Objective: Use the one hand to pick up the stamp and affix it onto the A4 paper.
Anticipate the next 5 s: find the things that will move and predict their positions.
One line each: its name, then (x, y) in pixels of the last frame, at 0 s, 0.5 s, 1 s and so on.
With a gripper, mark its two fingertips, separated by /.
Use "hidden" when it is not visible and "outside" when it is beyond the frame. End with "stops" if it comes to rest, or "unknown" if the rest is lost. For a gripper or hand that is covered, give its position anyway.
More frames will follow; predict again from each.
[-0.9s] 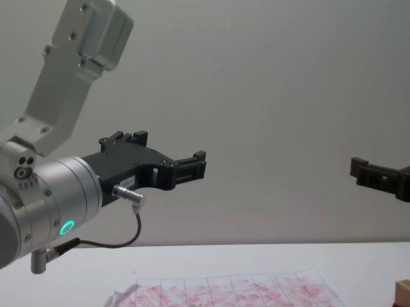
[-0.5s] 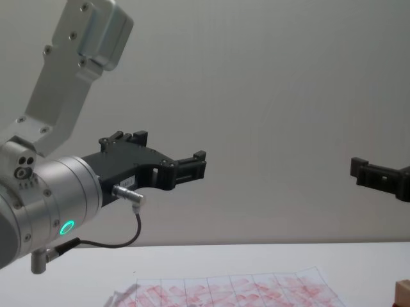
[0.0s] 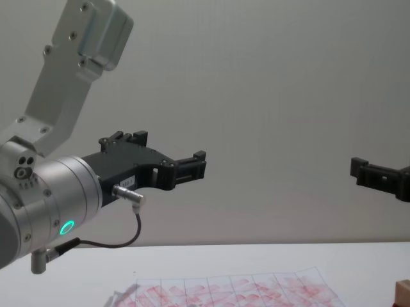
wooden stamp: (406, 295) (406, 295) (406, 295) (406, 295) (406, 295) (406, 295) (406, 295) (405, 297) (397, 294) (364, 272) (314, 267)
right gripper: (356, 166)/(409, 155) (377, 177)/(409, 167) outside outside outside (389, 296)/(409, 283) (381, 299)/(409, 286) (387, 296)/(409, 287) (384, 290)/(402, 285) (350, 266)/(369, 260) (300, 260)/(318, 253)

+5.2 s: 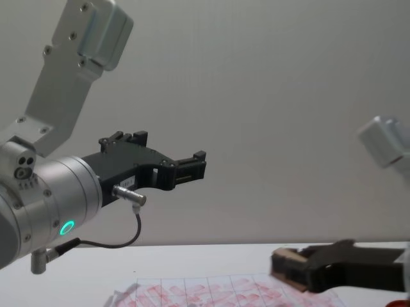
wooden stamp: (290, 269) (249, 306) (247, 306) (273, 300) (333, 271) (388, 263) hidden hidden hidden hidden hidden
gridded paper with red marks: (231, 295) (231, 295) (231, 299) (242, 294) (258, 291) stops
right gripper: (275, 262)/(293, 255) (234, 306)/(251, 301) (233, 306)/(250, 305) (258, 299)/(275, 292) (318, 265)/(335, 257) (373, 256)/(392, 249) outside outside (405, 287)/(409, 279) (395, 291)/(409, 280) (391, 293)/(409, 281)

